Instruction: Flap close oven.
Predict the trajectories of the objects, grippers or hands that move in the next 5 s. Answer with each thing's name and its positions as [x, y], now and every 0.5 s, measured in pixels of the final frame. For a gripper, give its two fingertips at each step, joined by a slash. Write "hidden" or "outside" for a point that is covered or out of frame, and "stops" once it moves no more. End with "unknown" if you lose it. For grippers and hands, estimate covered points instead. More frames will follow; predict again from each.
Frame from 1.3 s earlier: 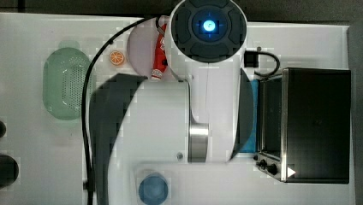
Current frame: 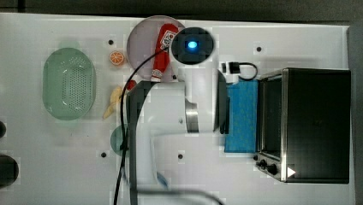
blue oven door with black handle: [241, 116] [241, 116] [241, 116] [241, 116] [241, 116] [241, 116] [242, 115] [251, 115] [261, 115] [268, 116] [271, 116]
gripper: [213, 100]/[190, 83] [221, 108]/[200, 101] [232, 84]/[211, 84] [238, 88]/[221, 92] [233, 88]/[220, 92] [234, 88]/[229, 89] [234, 90]/[229, 90] [248, 85]/[240, 85] [267, 84]/[258, 83] [278, 85]/[268, 83] [277, 84]/[254, 81]

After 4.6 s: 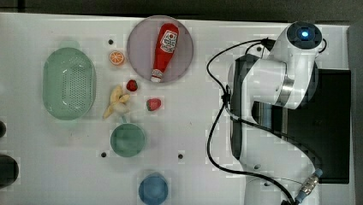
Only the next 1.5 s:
gripper: [277, 85]/[264, 82] [277, 85]/[249, 81] [259, 65]/[224, 55] [230, 76]/[192, 50]

